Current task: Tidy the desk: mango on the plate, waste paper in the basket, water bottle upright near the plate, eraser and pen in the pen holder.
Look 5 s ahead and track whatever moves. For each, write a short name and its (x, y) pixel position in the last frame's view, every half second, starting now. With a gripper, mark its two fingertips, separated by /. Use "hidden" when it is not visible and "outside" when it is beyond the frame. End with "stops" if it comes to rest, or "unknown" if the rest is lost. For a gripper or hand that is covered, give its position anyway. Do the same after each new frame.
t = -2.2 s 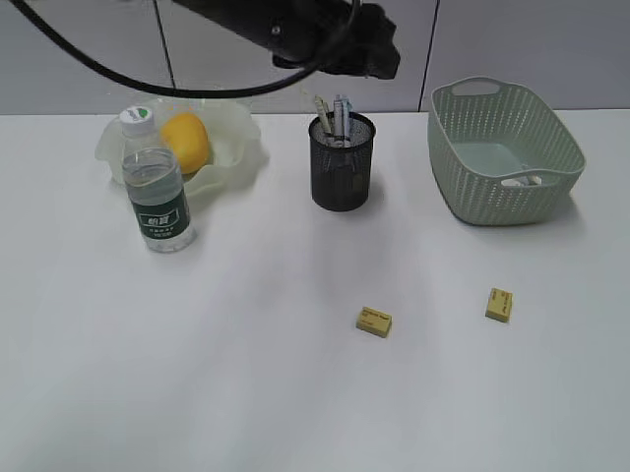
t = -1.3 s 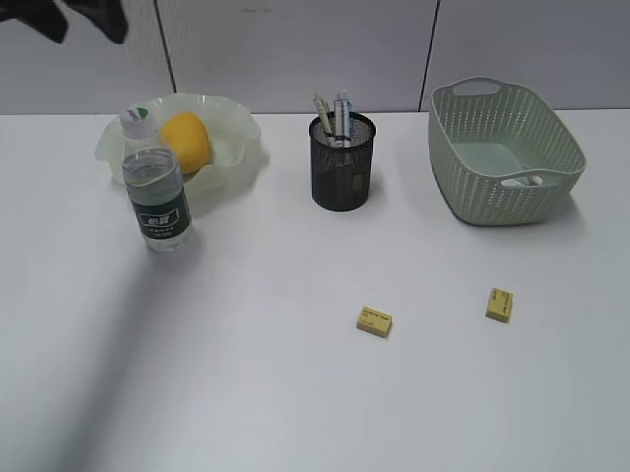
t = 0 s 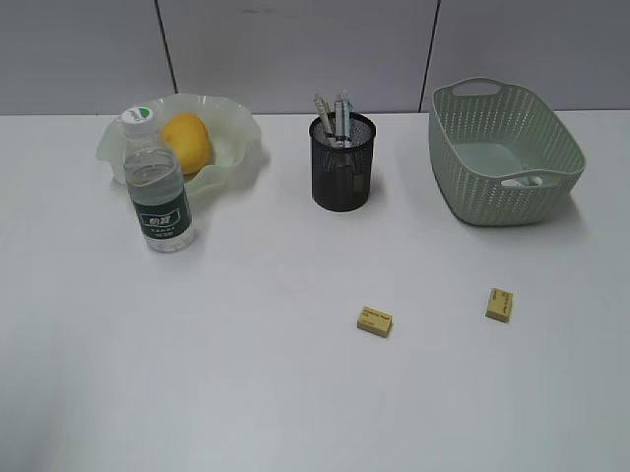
robot's right gripper: outside outside outside outside outside outside outside (529, 257)/(596, 275) (472, 278)/(529, 293) (470, 300)/(526, 314) (479, 308)/(513, 316)

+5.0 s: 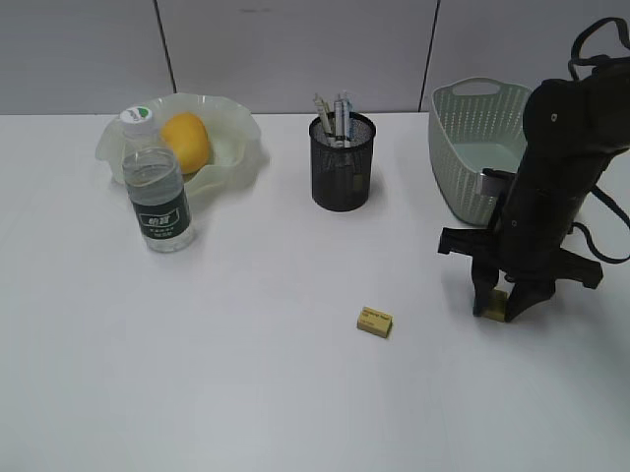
robot's right gripper: (481, 308)/(512, 316) (490, 315)/(512, 320) (461, 284)/(482, 281) (400, 114)/(419, 113) (367, 89)/(384, 88) (339, 100)/(355, 98) (333, 116)/(353, 113) (322, 121)/(363, 116) (344, 101)/(385, 96) (444, 80)/(485, 75) (559, 72)/(604, 71)

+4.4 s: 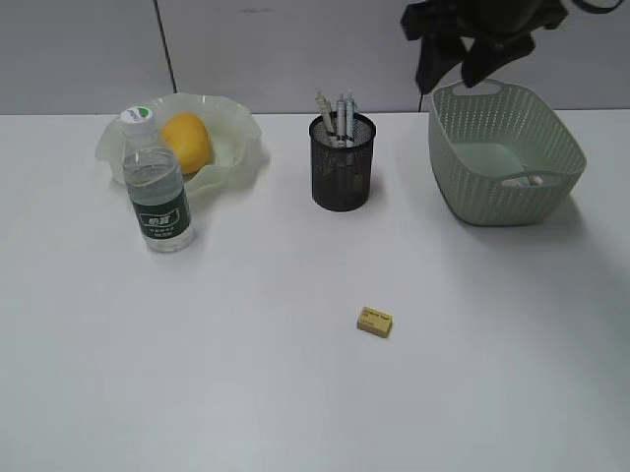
robot's right gripper: (426, 85)/(467, 80) (548, 72)/(592, 70) (584, 84)/(628, 83) outside outside stops

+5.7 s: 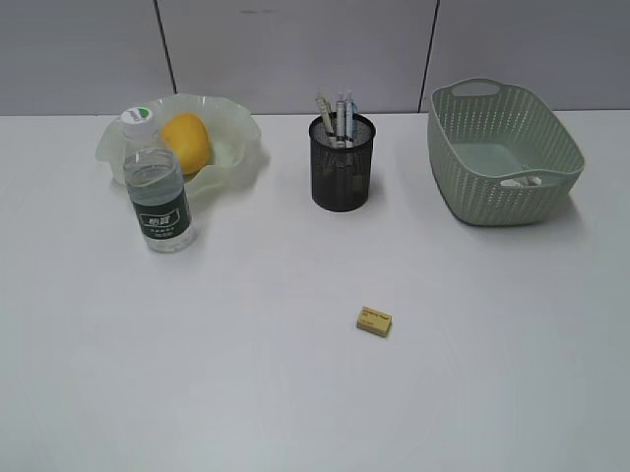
yellow eraser: (374, 322) (374, 322) (374, 322) (374, 322) (374, 322) (374, 322) (374, 322) (374, 322) (373, 319) (367, 236) (362, 152)
robot's left gripper: outside outside outside (133, 261)/(193, 284) (313, 265)/(366, 289) (337, 292)/(390, 315) (350, 302)/(401, 322) (360, 312)/(400, 328) (365, 316)/(390, 327) (358, 281)/(385, 292) (343, 150)/(370, 155)

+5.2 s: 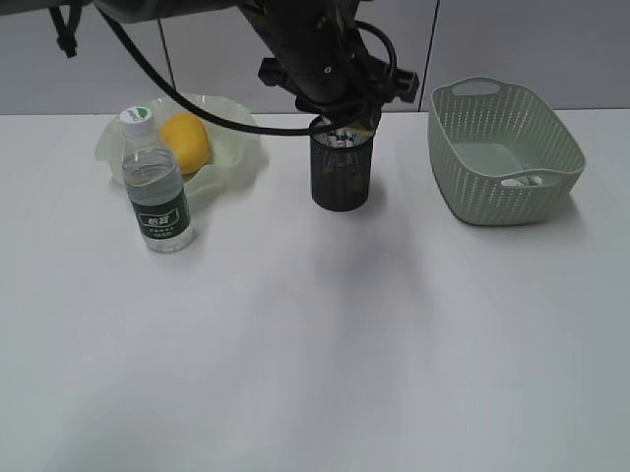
yellow eraser: (360, 126) (350, 76) (343, 100) (344, 132) (347, 161) (348, 167) stops
robot's left gripper: (349, 115)/(375, 118) (335, 70)/(359, 70) (334, 90)/(356, 90) (331, 106)/(360, 105) (321, 106)/(364, 105) (259, 97)/(310, 102) (146, 57)/(203, 59) (41, 49)/(99, 46) (12, 51)/(69, 47) outside outside

